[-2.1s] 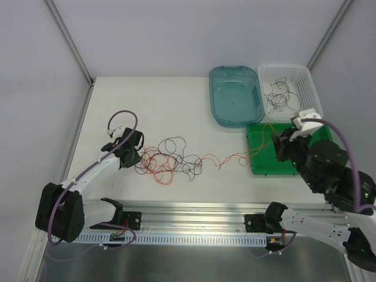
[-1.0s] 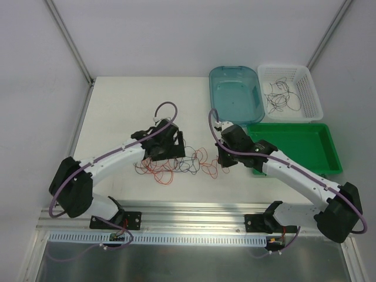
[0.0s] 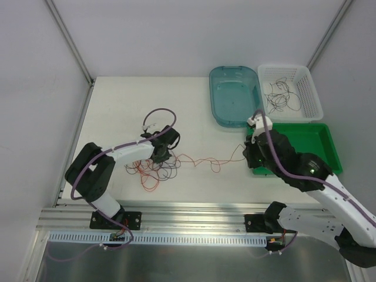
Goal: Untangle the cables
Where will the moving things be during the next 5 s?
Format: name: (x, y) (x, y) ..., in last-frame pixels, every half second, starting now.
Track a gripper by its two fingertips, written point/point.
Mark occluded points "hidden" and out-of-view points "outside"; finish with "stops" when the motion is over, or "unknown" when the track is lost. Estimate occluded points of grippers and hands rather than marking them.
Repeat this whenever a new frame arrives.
orange cable: (200, 161) (274, 162) (262, 150) (253, 123) (296, 142) (281, 152) (280, 157) (280, 157) hidden hidden (280, 157)
orange cable: (147, 172) (128, 176) (125, 177) (135, 178) (137, 176) (137, 172) stops
dark brown cable: (161, 167) (143, 168) (146, 170) (161, 173) (160, 171) (157, 168) (157, 168) (157, 168) (164, 162) (174, 153) (187, 149)
dark purple cable: (164, 170) (145, 170) (148, 172) (164, 175) (164, 174) (163, 173) (163, 173) (163, 173) (159, 170) (153, 165) (152, 164)
dark purple cable: (157, 169) (139, 171) (141, 172) (157, 174) (156, 173) (153, 171) (153, 171) (153, 171) (151, 169) (148, 166) (147, 166)
dark purple cable: (140, 167) (123, 170) (120, 168) (135, 168) (132, 168) (128, 166) (128, 166) (128, 166) (128, 166) (130, 166) (131, 166)
robot's left gripper: (161, 159)/(163, 159) (137, 162)/(139, 161) (146, 165)/(151, 163) (176, 166)/(184, 166) (169, 154)/(189, 152) (131, 144)/(152, 138) (115, 157)/(136, 152) (118, 159)/(140, 154) (122, 166)/(141, 162) (134, 166)/(135, 166) (134, 165)/(135, 165)
robot's right gripper: (244, 152)/(244, 152) (301, 136)/(301, 136) (283, 122)/(283, 122) (291, 94)/(291, 94) (316, 101)/(316, 101) (293, 139)/(294, 139) (267, 137)/(282, 145) (195, 154)/(208, 148) (164, 174)/(172, 166) (188, 162)/(188, 162) (228, 132)/(228, 132)

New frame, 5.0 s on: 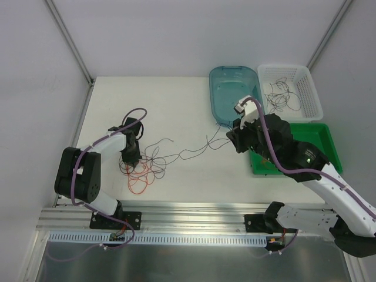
orange cable: (139, 174) (139, 172) (139, 172) (145, 169) (153, 166) (152, 166) (155, 167) (193, 158) (218, 156) (229, 162) (226, 162)
dark brown cable: (188, 149) (189, 155) (196, 155) (188, 167) (187, 170) (187, 173) (188, 170) (207, 147) (220, 138) (226, 143) (225, 139)
dark purple cable: (152, 164) (154, 170) (157, 173) (161, 174) (166, 176) (166, 176) (169, 176) (199, 174) (219, 175) (226, 180) (224, 178)
dark purple cable: (147, 166) (149, 166) (150, 166) (157, 166) (166, 166) (166, 167) (169, 167) (198, 168) (219, 170) (231, 174) (228, 174)
dark purple cable: (132, 166) (132, 165) (132, 163) (146, 162) (160, 160) (160, 161) (163, 162) (195, 161) (217, 162) (228, 165) (222, 163)
robot's left gripper: (134, 165)/(135, 165) (134, 163)/(134, 163) (127, 160)/(128, 160) (153, 133)/(154, 133) (165, 139)/(165, 139) (164, 142)/(165, 142) (160, 146)/(163, 144) (141, 147)/(160, 145) (164, 159)/(182, 157) (202, 161)/(217, 168) (222, 164)/(225, 165)
robot's right gripper: (227, 133)/(227, 133) (228, 160)/(228, 160) (243, 146)/(243, 146) (213, 167)/(222, 163) (184, 164)/(192, 155) (157, 162)/(165, 152) (162, 153)/(162, 153) (203, 117)/(203, 117) (215, 107)/(215, 107) (212, 118)/(212, 118) (223, 116)/(223, 116)

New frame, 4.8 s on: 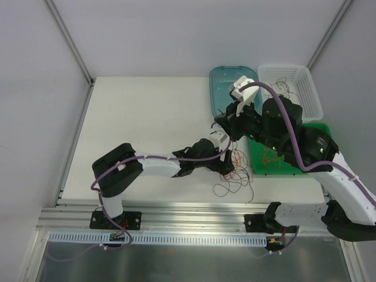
orange cable: (236, 164) (213, 158) (176, 155) (161, 153) (161, 153) (161, 153) (161, 153) (161, 153) (160, 153) (162, 155) (168, 161)
dark brown cable: (229, 146) (223, 132) (262, 120) (279, 95) (282, 91) (284, 98) stops
dark purple cable: (230, 182) (216, 173) (187, 168) (175, 166) (175, 166) (175, 166) (174, 166) (172, 168) (175, 159) (183, 148) (190, 147)
dark purple cable: (237, 177) (217, 170) (187, 164) (175, 161) (175, 161) (175, 161) (175, 161) (175, 161) (176, 159) (180, 158) (187, 160)
dark purple cable: (234, 166) (207, 160) (173, 157) (158, 155) (157, 155) (157, 155) (157, 155) (157, 155) (158, 155) (160, 158) (167, 163)
robot's left gripper: (220, 160)/(234, 167) (199, 161)/(200, 161) (149, 164)/(153, 162) (138, 148)/(157, 140) (121, 151)/(143, 148) (120, 154)/(142, 152) (125, 156)/(146, 154) (126, 158)/(147, 157) (126, 159)/(147, 157) (126, 159)/(147, 157) (136, 161)/(156, 156)
robot's right gripper: (216, 118)/(216, 118) (239, 110)/(239, 110) (274, 92)/(274, 92) (290, 61)/(290, 61) (304, 48)/(304, 48) (263, 95)/(275, 99) (185, 142)/(196, 138) (174, 173)/(179, 169) (181, 166)/(181, 166) (193, 145)/(193, 145) (198, 143)/(198, 143)

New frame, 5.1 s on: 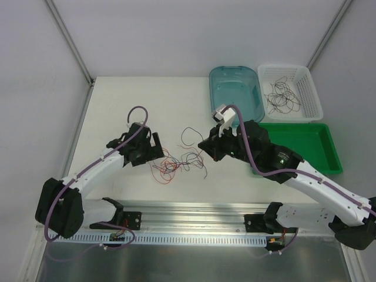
orange cable: (170, 163) (166, 162) (156, 158) (153, 158) (153, 159) (153, 159) (153, 159) (153, 160) (153, 160) (151, 158) (149, 157)
dark purple cable: (192, 147) (215, 136) (252, 125) hidden hidden hidden (224, 105) stops
dark purple cable: (189, 162) (191, 164) (184, 165) (182, 166) (182, 166) (182, 166) (182, 166) (182, 166) (182, 159) (205, 145) (266, 143)
dark purple cable: (169, 165) (166, 164) (154, 161) stops
robot's left gripper: (145, 161)/(164, 155) (145, 160)/(148, 159) (119, 151)/(120, 150) (113, 152)/(131, 144) (114, 159)/(133, 152) (119, 160)/(138, 153) (132, 163)/(149, 157) (138, 170)/(154, 164) (139, 167)/(145, 164) (141, 164)/(142, 164) (141, 163)/(141, 162)
robot's right gripper: (199, 144)/(199, 144) (229, 131)/(229, 131) (274, 122)/(274, 122) (255, 96)/(255, 96) (244, 75)/(244, 75) (221, 112)/(232, 109) (184, 162)/(191, 155) (182, 174)/(184, 171) (189, 165)/(189, 165) (238, 138)/(238, 138) (291, 133)/(291, 133)

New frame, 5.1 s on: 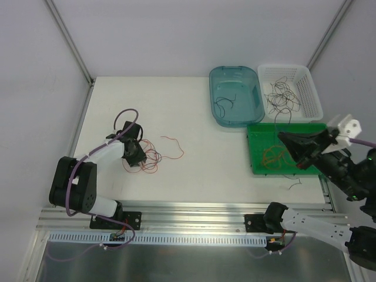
orange cable: (149, 156) (149, 156) (149, 156) (149, 156) (149, 156) (149, 156) (149, 156) (149, 156) (149, 156) (162, 153) (184, 153)
dark purple cable: (286, 144) (213, 121) (227, 101) (239, 67) (232, 83) (229, 102) (229, 101) (229, 101) (229, 101) (229, 101) hidden
dark purple cable: (152, 159) (152, 159) (152, 159) (152, 159) (152, 159) (152, 159) (152, 159) (152, 159) (153, 158) (162, 144) (180, 130)
robot's left gripper: (139, 164)/(144, 161) (128, 151)/(147, 144) (117, 154)/(138, 151) (116, 154)/(137, 151) (116, 154)/(137, 151) (116, 154)/(138, 151) (116, 154)/(138, 151) (115, 156)/(137, 152) (116, 156)/(137, 152) (117, 156)/(138, 152) (130, 153)/(149, 152)
robot's right gripper: (279, 132)/(279, 132) (234, 114)/(234, 114) (240, 66)/(240, 66) (256, 31)/(256, 31) (243, 68)/(243, 68) (224, 97)/(235, 97) (181, 139)/(193, 132) (154, 152)/(164, 146) (148, 144)/(150, 144) (161, 123)/(161, 123) (181, 114)/(181, 114)

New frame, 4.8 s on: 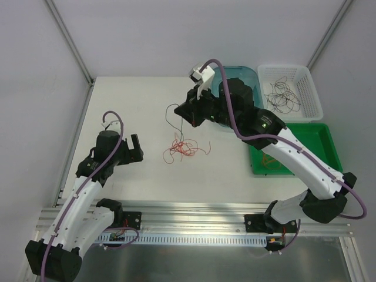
orange cable: (183, 149) (187, 161) (187, 162) (183, 159) (173, 161) (162, 164) stops
dark purple cable: (177, 127) (186, 138) (189, 142) (206, 133) (233, 138) (261, 143) (231, 120) (229, 82) (228, 99) hidden (225, 97)
robot's left gripper: (122, 155)/(142, 152) (154, 158)/(169, 162) (168, 159)/(181, 162) (155, 159)/(156, 159) (124, 162)/(124, 162) (120, 163)/(121, 162) (123, 156)/(139, 144) (113, 154)/(132, 146) (114, 157)/(133, 149) (118, 159)/(137, 151) (122, 162)/(141, 155)
robot's right gripper: (176, 110)/(176, 110) (187, 122)/(187, 122) (190, 129)/(190, 129) (223, 119)/(223, 119) (268, 115)/(268, 115) (280, 116)/(280, 116) (242, 97)/(242, 97) (240, 54)/(240, 54) (236, 77)/(240, 76) (209, 108)/(221, 104) (182, 162)/(191, 155)

